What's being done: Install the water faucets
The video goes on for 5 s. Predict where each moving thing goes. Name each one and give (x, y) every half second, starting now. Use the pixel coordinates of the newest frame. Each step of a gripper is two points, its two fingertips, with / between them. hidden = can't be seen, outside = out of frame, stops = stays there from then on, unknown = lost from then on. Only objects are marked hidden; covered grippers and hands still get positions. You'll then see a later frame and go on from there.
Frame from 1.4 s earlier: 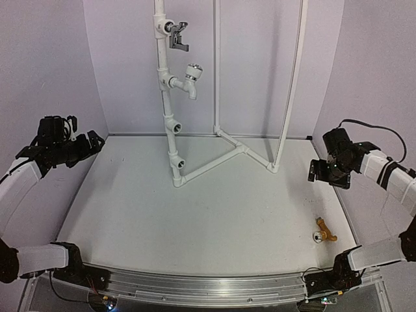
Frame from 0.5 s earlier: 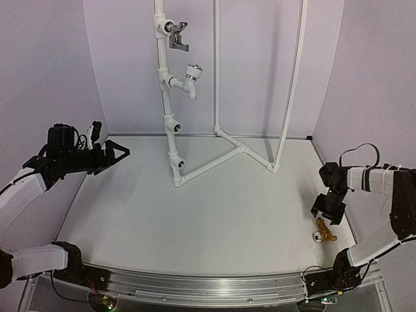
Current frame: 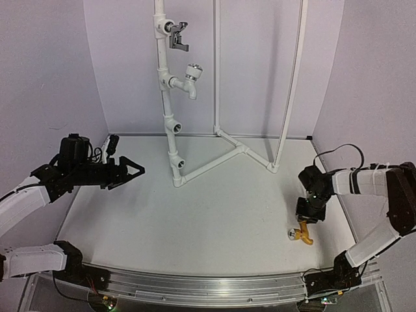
orange faucet: (302, 233) (261, 231) (221, 229) (203, 227) (199, 225) (198, 224) (198, 222) (192, 209) (181, 189) (182, 186) (183, 184)
robot's left gripper: (131, 178)/(144, 171) (144, 197)/(158, 191) (143, 200)/(160, 193) (144, 202)/(162, 196) (153, 212)/(167, 206) (149, 205)/(165, 199) (149, 205)/(165, 198) (146, 189)/(160, 176) (160, 186)/(169, 175) (170, 189)/(172, 186) (167, 184)/(170, 184)
robot's right gripper: (300, 218)/(304, 219) (202, 212)/(213, 206) (206, 222)/(232, 219) (204, 224)/(219, 224) (196, 218)/(219, 211) (190, 235)/(212, 229) (196, 224)/(206, 221) (194, 215)/(203, 210) (180, 197)/(189, 192) (179, 194)/(188, 189) (179, 207)/(200, 196)

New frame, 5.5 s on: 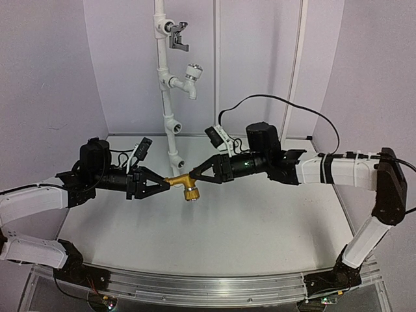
orange faucet: (187, 184) (187, 183) (197, 190) (212, 175) (209, 163) (206, 156) (201, 166) (194, 159) (192, 153) (193, 149) (192, 148)
robot's left gripper: (169, 183)/(169, 185) (170, 182)/(170, 185) (146, 156)/(155, 155) (152, 106)/(166, 103) (171, 101)/(177, 102) (178, 102)/(182, 104) (173, 111)/(176, 113) (171, 112)/(175, 115) stops
robot's right gripper: (187, 178)/(193, 176) (176, 182)/(177, 182) (190, 187)/(192, 186) (205, 173)/(209, 169) (203, 161)/(207, 156) (199, 154)/(203, 148) (197, 166)/(200, 158) (194, 153)/(197, 145) (184, 159)/(183, 153) (186, 153)/(185, 147) (186, 152)/(186, 146)

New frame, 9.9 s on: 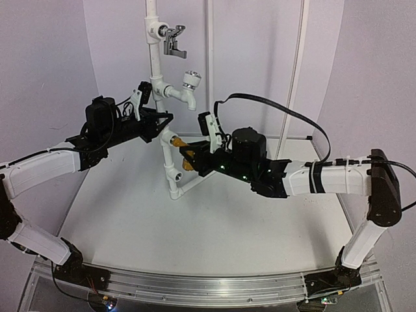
white pipe frame with fittings: (206, 103) (203, 102) (199, 101) (198, 100) (198, 100) (200, 102) stops
robot's right gripper: (179, 149)/(185, 146) (180, 146)/(184, 145) (180, 143)/(184, 144) (180, 141)/(182, 144) (182, 138)/(182, 145) (194, 130)/(192, 144) (221, 132)/(227, 154) (234, 164)/(247, 135) (210, 179)/(210, 153) (198, 169)/(197, 149) (190, 164)/(191, 148)

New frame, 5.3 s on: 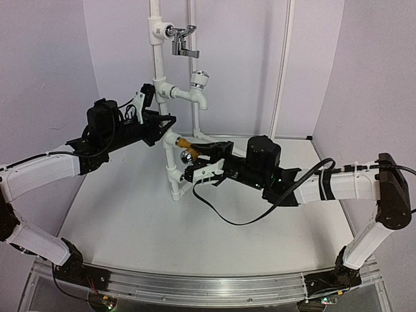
orange faucet: (192, 151) (191, 150) (190, 147) (191, 143) (193, 142) (195, 143) (196, 145) stops
robot's right gripper: (188, 158)/(189, 146) (187, 155)/(188, 146) (184, 153)/(188, 144) (184, 148)/(190, 142) (184, 144)/(191, 142) (185, 141)/(189, 145) (188, 140)/(194, 153) (202, 155)/(220, 150) (210, 183)/(212, 151) (195, 172)/(193, 150) (189, 154)/(189, 142)

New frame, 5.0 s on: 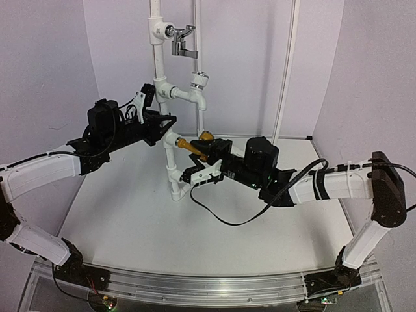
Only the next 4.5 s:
orange faucet: (198, 146) (196, 149) (193, 152) (191, 153) (191, 153) (191, 153) (191, 153) (190, 153) (190, 149) (194, 146)
robot's right gripper: (189, 154)/(189, 142) (187, 151)/(188, 144) (185, 146)/(190, 142) (187, 142)/(189, 146) (195, 138)/(210, 149) (204, 172)/(215, 144) (202, 182)/(198, 153) (186, 170)/(182, 151) (179, 159)/(182, 145) (185, 138)/(195, 136)

